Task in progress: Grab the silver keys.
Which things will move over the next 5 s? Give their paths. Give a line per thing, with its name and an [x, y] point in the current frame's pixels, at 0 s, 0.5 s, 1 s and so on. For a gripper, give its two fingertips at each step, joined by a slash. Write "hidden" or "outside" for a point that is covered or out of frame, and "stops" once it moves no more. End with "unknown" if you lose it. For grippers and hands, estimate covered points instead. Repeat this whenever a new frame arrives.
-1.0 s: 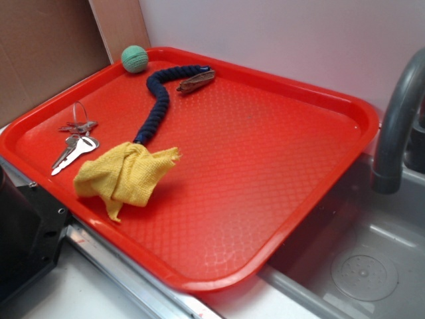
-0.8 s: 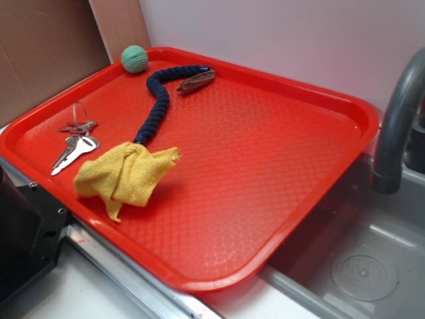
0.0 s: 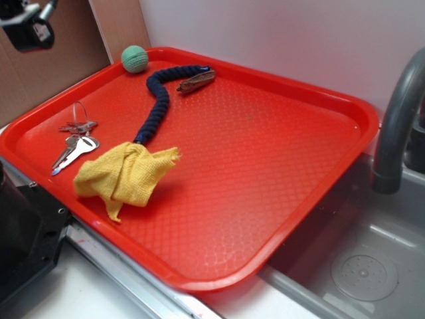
silver keys on a ring: [76, 142] [76, 142] [76, 142] [76, 142] [76, 142] [76, 143] [75, 144] [70, 134] [56, 97] [70, 43] [80, 27]
black robot gripper: [0, 54]/[27, 49] [7, 74]/[42, 70] [9, 79]/[46, 76] [39, 106]/[75, 97] [52, 115]/[84, 109] [61, 118]/[82, 114] [70, 121]/[80, 119] [62, 109]/[68, 110] [39, 65]/[45, 68] [63, 12]/[70, 14] outside

